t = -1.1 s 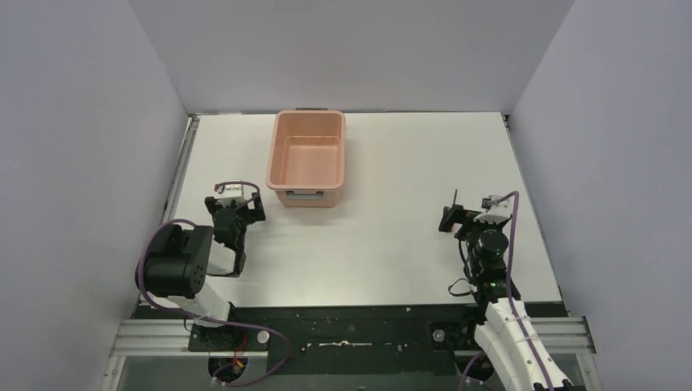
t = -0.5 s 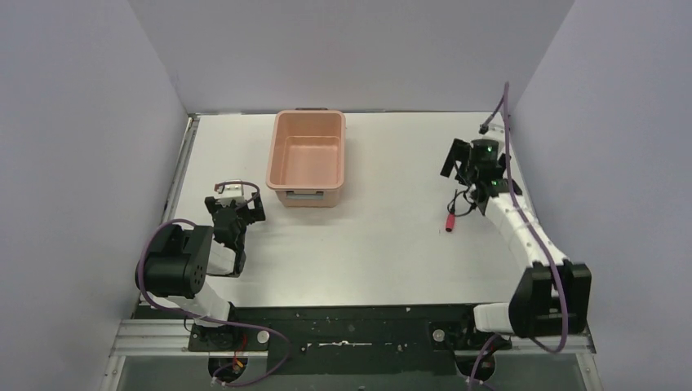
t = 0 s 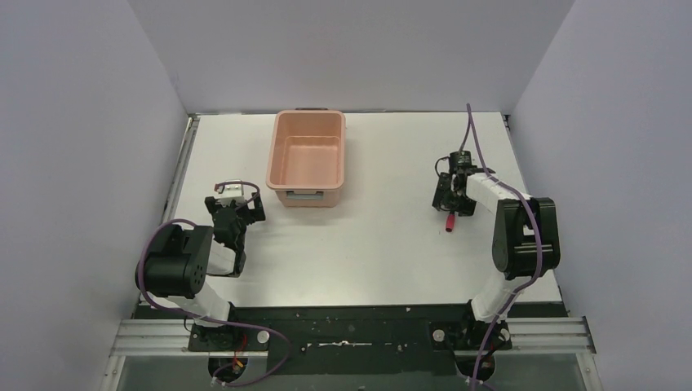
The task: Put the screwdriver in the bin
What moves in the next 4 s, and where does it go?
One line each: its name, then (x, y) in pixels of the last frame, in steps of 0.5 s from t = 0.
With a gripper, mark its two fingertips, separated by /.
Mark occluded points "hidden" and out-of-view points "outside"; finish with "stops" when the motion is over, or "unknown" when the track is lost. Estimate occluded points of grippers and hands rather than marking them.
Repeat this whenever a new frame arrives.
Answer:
red-handled screwdriver: (452, 213) (452, 197) (408, 148) (358, 134) (313, 150) hidden (317, 173) stops
right gripper: (437, 207)/(469, 214) (449, 197)/(456, 199) (404, 147)/(412, 149) (354, 135)/(362, 136) (308, 157)/(315, 158) (303, 178)/(317, 179) (306, 168)/(348, 168) (369, 161)/(426, 158) (413, 213)/(466, 211)

